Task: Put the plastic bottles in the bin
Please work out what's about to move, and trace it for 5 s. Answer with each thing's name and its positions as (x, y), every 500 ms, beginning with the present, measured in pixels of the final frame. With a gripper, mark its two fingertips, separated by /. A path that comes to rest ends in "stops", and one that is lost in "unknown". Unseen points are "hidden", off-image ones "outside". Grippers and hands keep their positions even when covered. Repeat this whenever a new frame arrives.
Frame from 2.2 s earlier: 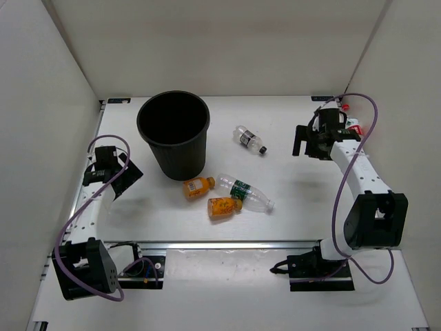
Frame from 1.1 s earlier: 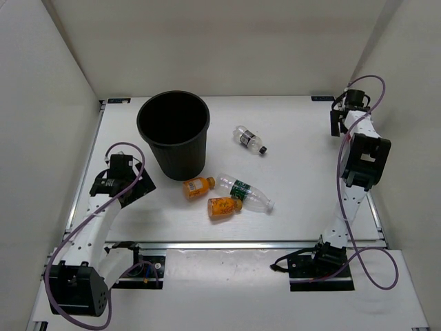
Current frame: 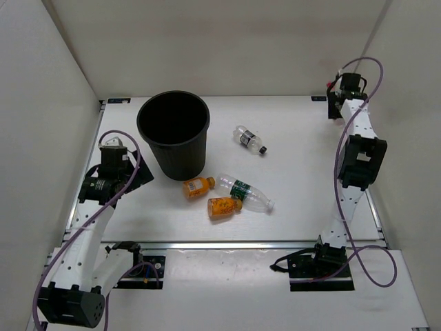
clear bottle with red cap and label: (336, 105) (236, 58) (176, 103) (177, 144) (168, 133) (167, 133) (167, 133) hidden hidden (169, 136) (170, 133)
orange bottle: (224, 206) (224, 206) (224, 206) (224, 206) (224, 206) (224, 204) (224, 195) (200, 159) (184, 133) (189, 137) (187, 139)
clear bottle with green label: (245, 192) (245, 192) (245, 192) (245, 192) (245, 193) (247, 190) (255, 179) (263, 169) (268, 161) (268, 157) (266, 162)
robot's left gripper: (127, 186)/(150, 175) (133, 182)/(157, 175) (162, 190)/(184, 193) (189, 194)/(208, 206) (211, 192)/(225, 208) (215, 198)/(227, 213) (215, 194)/(224, 208) (173, 109)/(193, 112) (159, 109)/(185, 106) (109, 151)/(136, 140) (98, 157)/(125, 144)
robot's right gripper: (334, 116)/(344, 115) (221, 76)/(229, 71) (179, 117)/(189, 109) (202, 104)/(218, 95) (298, 130)/(320, 134) (316, 148)/(339, 156) (315, 150)/(338, 157) (296, 155)/(316, 159) (281, 161)/(300, 158) (268, 154)/(282, 141) (261, 162)/(270, 152)

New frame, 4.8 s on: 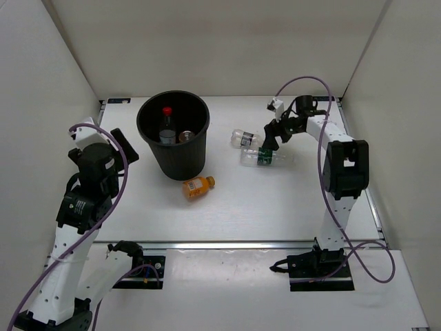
clear bottle with red cap and label: (167, 133) (174, 134) (174, 134) (174, 134) (174, 136) (175, 134) (177, 133) stops
clear bottle with green label: (267, 157) (263, 168) (260, 164) (203, 113) (173, 122) (167, 136) (164, 139) stops
robot's left gripper: (100, 155)/(127, 142) (98, 159)/(125, 146) (95, 159)/(123, 146) (108, 158)/(135, 148) (119, 160)/(146, 153) (156, 164)/(181, 170) (192, 182)/(210, 197) (189, 182)/(206, 198) (193, 177)/(207, 195) (204, 171)/(214, 183) (214, 164)/(225, 177)
robot's right gripper: (263, 147)/(272, 136) (259, 176)/(270, 165) (255, 174)/(263, 166) (194, 84)/(203, 71) (162, 116)/(170, 98) (205, 95)/(223, 83) (309, 139)/(333, 145) (315, 150)/(339, 157) (311, 150)/(334, 157) stops

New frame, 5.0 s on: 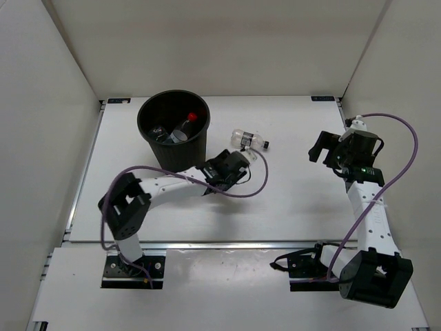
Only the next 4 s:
small clear bottle with black label: (249, 141) (249, 141) (249, 141) (249, 141) (249, 141) (237, 122) (206, 69) (170, 123) (174, 129)
robot's left gripper: (214, 164)/(226, 177) (186, 95)/(207, 99) (162, 110)/(189, 109) (108, 160)/(132, 146) (101, 175)/(125, 159) (97, 177)/(121, 161) (102, 179)/(126, 164) (105, 175)/(129, 161) (108, 176)/(131, 162)
robot's right gripper: (310, 151)/(332, 156) (295, 148)/(317, 150) (279, 154)/(299, 151) (257, 136)/(269, 124) (241, 140)/(252, 128) (242, 140)/(249, 134) (188, 71)/(196, 60) (168, 103)/(180, 87) (276, 124)/(300, 124)

